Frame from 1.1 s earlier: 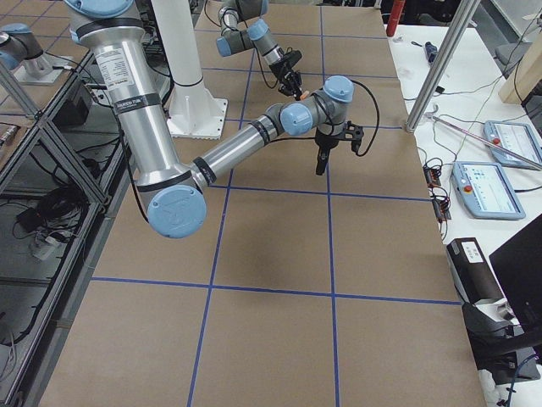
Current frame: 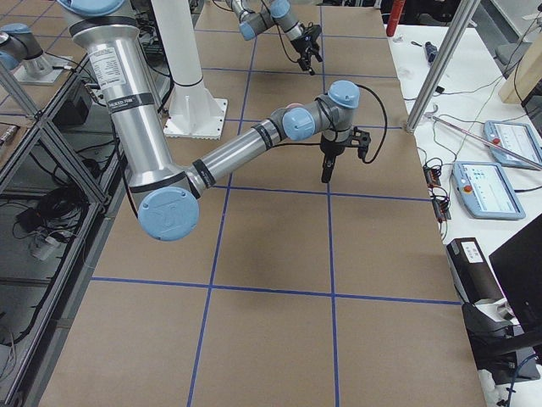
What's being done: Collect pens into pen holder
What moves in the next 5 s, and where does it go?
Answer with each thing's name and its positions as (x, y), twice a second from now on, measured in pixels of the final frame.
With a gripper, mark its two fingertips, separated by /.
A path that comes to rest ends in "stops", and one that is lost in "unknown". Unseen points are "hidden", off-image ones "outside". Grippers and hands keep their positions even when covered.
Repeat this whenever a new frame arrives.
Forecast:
robot's left gripper: (322, 64)/(315, 76) (326, 26)/(323, 35) (324, 6)/(322, 13) outside/(318, 1) outside/(315, 0) outside outside stops
robot's right gripper: (328, 162)/(325, 182) (335, 183)/(335, 206) (330, 207)/(331, 233) (330, 216)/(331, 243) (327, 222)/(330, 250) (325, 222)/(328, 250) (318, 230)/(322, 257) (316, 235)/(320, 262) (314, 236)/(318, 264) stops

